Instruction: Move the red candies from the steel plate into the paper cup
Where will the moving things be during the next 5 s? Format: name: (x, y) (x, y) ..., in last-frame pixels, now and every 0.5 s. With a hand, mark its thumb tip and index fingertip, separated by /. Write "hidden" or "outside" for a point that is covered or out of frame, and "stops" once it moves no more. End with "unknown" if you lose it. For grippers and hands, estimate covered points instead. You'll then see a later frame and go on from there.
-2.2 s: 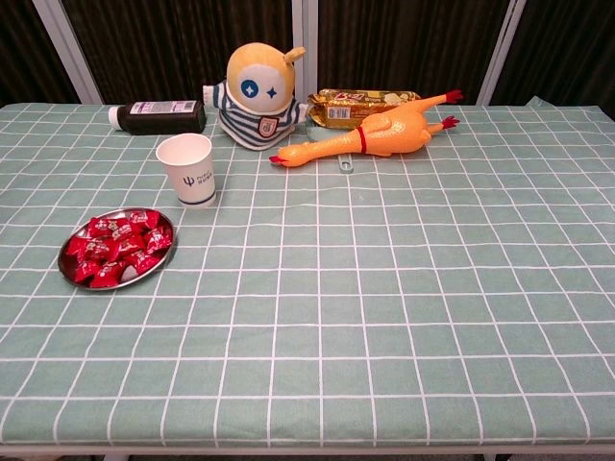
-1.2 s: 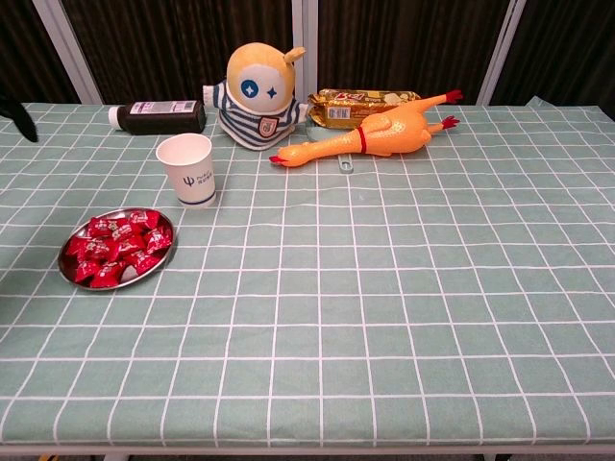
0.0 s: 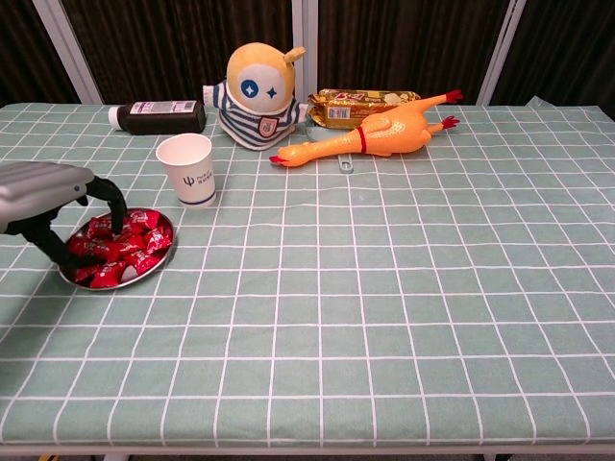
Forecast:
red wrapped candy: (101, 250) (104, 250) (134, 172) (172, 134) hidden hidden hidden hidden hidden hidden hidden
red wrapped candy: (82, 247) (82, 247) (83, 246) (84, 245) (84, 245) (84, 245) (84, 245) (84, 245) (84, 244) (83, 226) (140, 145)
left robot hand: (104, 259)/(116, 232) (100, 257)/(110, 241) (130, 180)/(140, 163) (169, 141)/(180, 127) (143, 136)/(160, 105) (98, 196)/(121, 158) (81, 249)/(100, 220) (80, 256)/(97, 232) (83, 256)/(102, 237) (90, 233)/(95, 217) (144, 154)/(148, 137)

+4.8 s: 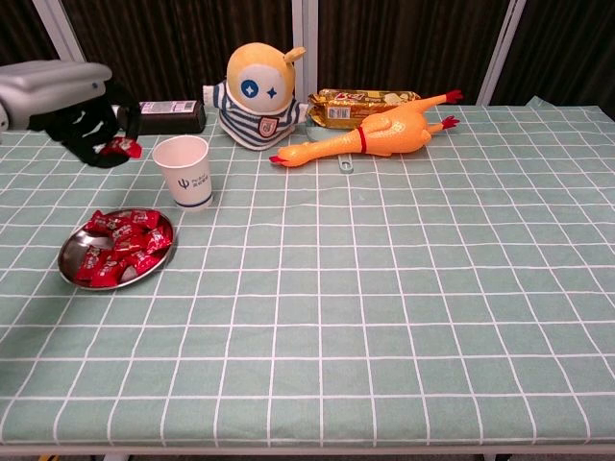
red wrapped candy: (121, 147) (167, 143) hidden hidden hidden hidden hidden hidden hidden hidden hidden
red wrapped candy: (103, 224) (103, 224) (103, 224) (103, 224) (103, 224) (104, 225) (104, 217) (117, 189) (151, 147) hidden hidden
left robot hand: (128, 157)/(131, 139) (167, 150)/(175, 134) (127, 143)/(140, 83) (111, 210)/(125, 178) (109, 236)/(116, 212) (112, 241)/(113, 217) (110, 230)/(112, 210) (119, 197)/(123, 181) (153, 155)/(157, 137) (130, 141)/(144, 101) (81, 222)/(104, 191)

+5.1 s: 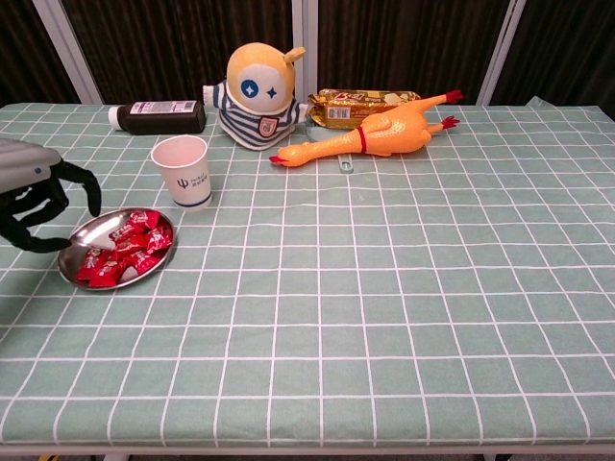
red wrapped candy: (91, 264) (92, 263) (90, 260) (90, 258) (90, 253) (106, 218) (164, 148) (178, 153) (176, 167) stops
red wrapped candy: (128, 247) (127, 247) (125, 248) (125, 248) (125, 248) (125, 248) (125, 248) (125, 248) (125, 248) (124, 248) (116, 242)
red wrapped candy: (126, 233) (126, 234) (124, 234) (124, 234) (124, 234) (124, 234) (124, 234) (124, 234) (124, 234) (124, 233) (112, 230)
left robot hand: (71, 243)/(95, 215) (75, 269)/(102, 247) (74, 269)/(98, 248) (81, 264)/(99, 244) (86, 267)/(91, 242) (97, 221)/(105, 205) (157, 153)/(163, 137) (160, 142)/(175, 121) (126, 175)/(152, 146) (106, 250)/(135, 229) (95, 262)/(123, 243)

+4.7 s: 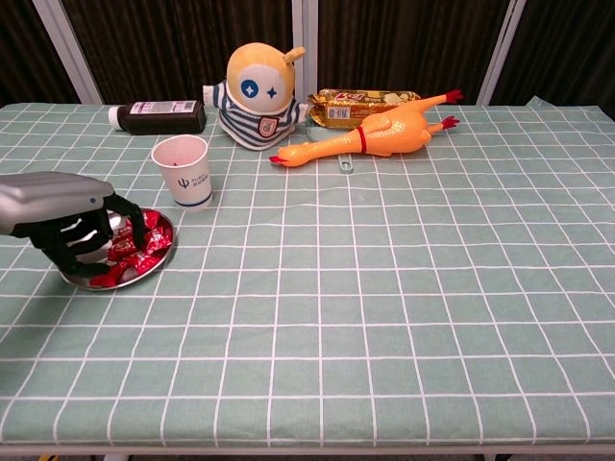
red wrapped candy: (124, 248) (111, 238) (112, 238) (111, 238) (107, 239) (98, 245) (99, 244) (97, 243) (103, 218) (147, 132) (179, 150)
red wrapped candy: (125, 232) (104, 228) (102, 227) (101, 227) (100, 227) stops
left robot hand: (109, 268)/(139, 248) (86, 258)/(111, 239) (102, 242)/(125, 219) (100, 243)/(121, 222) (100, 247)/(117, 227) (100, 254)/(116, 235) (98, 254)/(111, 234) (97, 255)/(104, 233) (103, 228)/(108, 208) (149, 142)/(153, 120) (171, 145)/(184, 121)

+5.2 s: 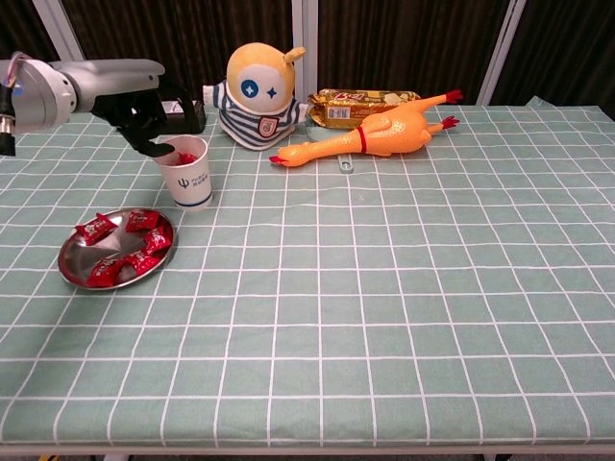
red wrapped candy: (96, 229) (96, 229) (96, 229) (99, 230) (109, 230) (115, 231) (114, 232) (114, 218) (134, 136) (177, 137) (186, 161)
left robot hand: (174, 148)/(191, 123) (92, 185)/(116, 165) (73, 216)/(97, 198) (69, 236)/(94, 218) (85, 238)/(110, 219) (103, 240)/(122, 219) (111, 244)/(120, 222) (110, 227)/(117, 207) (134, 146)/(138, 124) (171, 140)/(181, 121) (144, 159)/(171, 141)

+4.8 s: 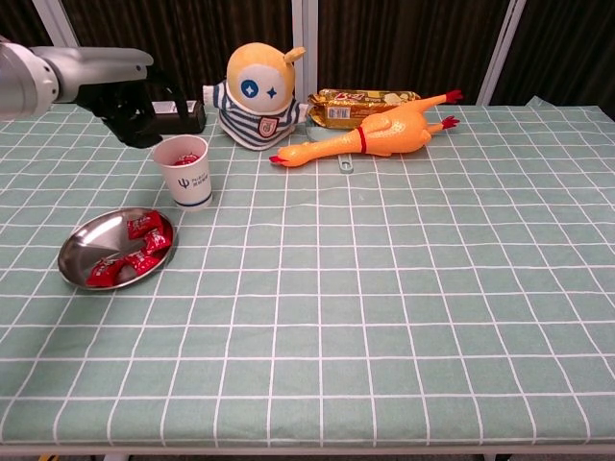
red wrapped candy: (158, 240) (158, 240) (157, 241) (136, 237) (133, 236) (131, 236) (129, 238) (119, 207) (152, 134) (179, 146) (187, 160)
red wrapped candy: (144, 225) (144, 225) (143, 226) (121, 225) (115, 223) (113, 224) (114, 226) (110, 227) stops
left robot hand: (161, 138)/(185, 121) (111, 200)/(143, 181) (129, 263)/(162, 240) (110, 261)/(144, 241) (113, 243)/(141, 223) (119, 240)/(139, 220) (121, 247)/(135, 229) (113, 218)/(127, 199) (150, 145)/(161, 123) (170, 140)/(188, 116) (127, 179)/(150, 156)

